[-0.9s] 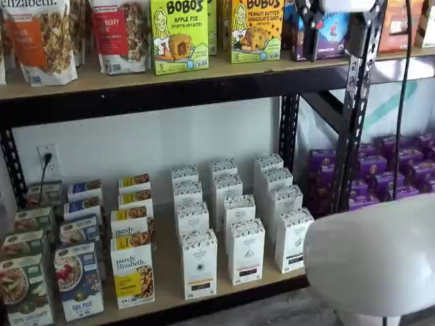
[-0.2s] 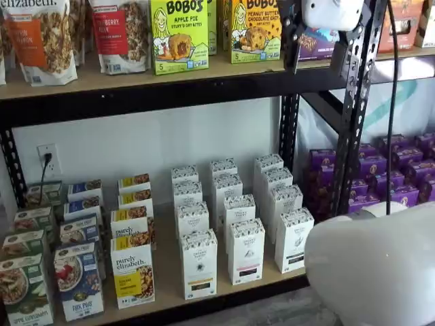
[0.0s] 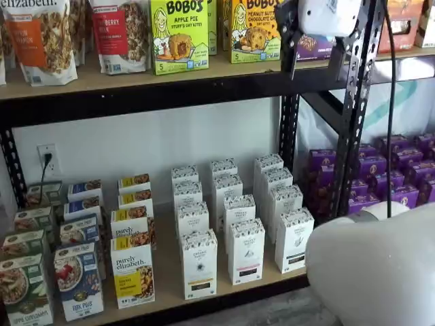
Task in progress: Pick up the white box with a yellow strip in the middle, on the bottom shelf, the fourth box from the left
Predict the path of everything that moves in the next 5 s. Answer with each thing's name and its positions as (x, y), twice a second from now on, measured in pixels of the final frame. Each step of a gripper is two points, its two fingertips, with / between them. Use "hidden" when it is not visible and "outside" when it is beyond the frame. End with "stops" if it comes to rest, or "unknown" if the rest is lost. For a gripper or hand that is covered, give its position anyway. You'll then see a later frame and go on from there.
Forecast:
gripper: (289, 73)/(331, 75) (277, 93)/(318, 92) (265, 117)/(304, 115) (252, 140)/(289, 137) (243, 157)/(279, 153) (236, 169)/(270, 166) (229, 182)/(262, 178) (219, 196)/(251, 192) (213, 205)/(244, 201) (212, 211)/(241, 207) (210, 215)/(239, 211)

